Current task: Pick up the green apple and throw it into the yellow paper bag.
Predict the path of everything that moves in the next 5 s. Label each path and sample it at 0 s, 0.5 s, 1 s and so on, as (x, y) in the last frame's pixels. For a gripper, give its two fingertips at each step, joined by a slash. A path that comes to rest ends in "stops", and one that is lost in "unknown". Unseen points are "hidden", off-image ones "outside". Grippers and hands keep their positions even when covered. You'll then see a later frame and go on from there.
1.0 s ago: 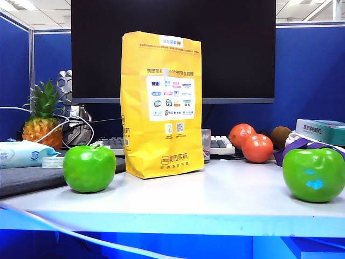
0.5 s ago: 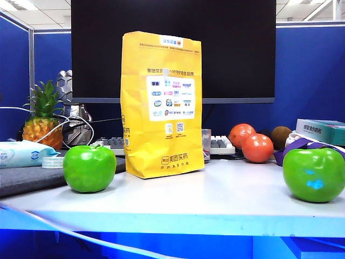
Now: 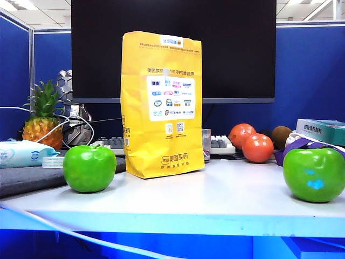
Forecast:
green apple: (314, 175) (314, 175) (314, 175) (314, 175) (313, 175) (314, 175) (313, 174) (263, 85) (201, 5) (171, 12) hidden
left gripper: outside (32, 23)/(56, 2) (62, 37)/(85, 18) (71, 51)/(93, 32) (92, 39)/(96, 36) (104, 27)/(101, 30) (105, 28)/(102, 31) (94, 19)/(92, 21) (78, 9)/(76, 9) (80, 6)/(78, 7) (80, 6)/(78, 7)
right gripper: outside outside (305, 104)/(344, 109) (293, 139)/(339, 143) (287, 155)/(335, 155) (287, 157)/(335, 156) (287, 157)/(334, 155) (260, 75)/(269, 67) (209, 4)/(198, 2) (181, 7)/(175, 0) (179, 7)/(180, 0)

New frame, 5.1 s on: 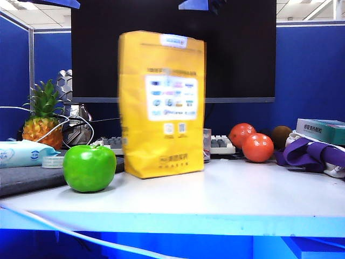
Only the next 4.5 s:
yellow paper bag: (162, 105) (176, 106) stops
right gripper: (179, 7)/(181, 0) outside outside outside (311, 36)/(313, 39) (310, 35)/(312, 38) (325, 18)/(327, 20) outside outside outside

